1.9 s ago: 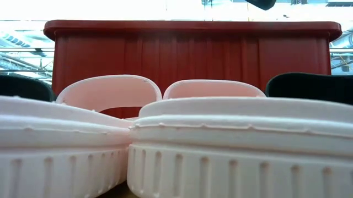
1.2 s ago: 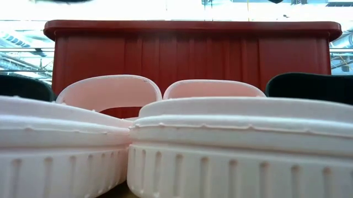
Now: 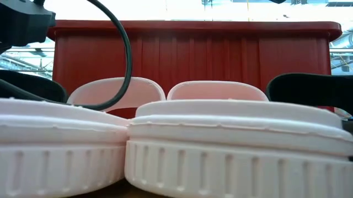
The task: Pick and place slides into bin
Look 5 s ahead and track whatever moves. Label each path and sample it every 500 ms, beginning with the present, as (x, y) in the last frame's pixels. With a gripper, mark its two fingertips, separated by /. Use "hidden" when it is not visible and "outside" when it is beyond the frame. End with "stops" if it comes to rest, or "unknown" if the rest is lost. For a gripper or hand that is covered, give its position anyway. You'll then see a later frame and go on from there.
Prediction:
left gripper: outside outside outside outside outside outside (135, 30)/(121, 30) (144, 50)/(130, 50) (149, 58)/(135, 58) (150, 64)/(136, 64) (143, 75)/(129, 75)

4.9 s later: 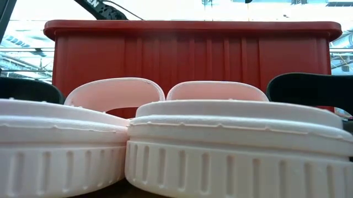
left gripper: (145, 74)/(131, 74) (138, 78)/(124, 78) (136, 78)/(122, 78) (135, 74)/(121, 74) (135, 70)/(121, 70) (135, 65)/(121, 65) (140, 63)/(127, 63) (145, 67)/(131, 67) (143, 70)/(130, 70) (142, 76)/(129, 76) (142, 74)/(129, 74)

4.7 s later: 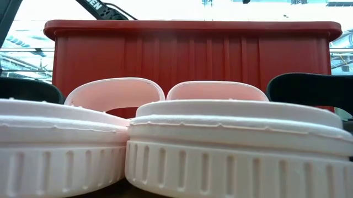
left gripper: (142, 76)/(129, 76) (142, 73)/(129, 73) (142, 72)/(129, 72) (142, 76)/(129, 76) (142, 77)/(129, 77) (144, 66)/(130, 66) (146, 46)/(132, 46) outside outside outside outside

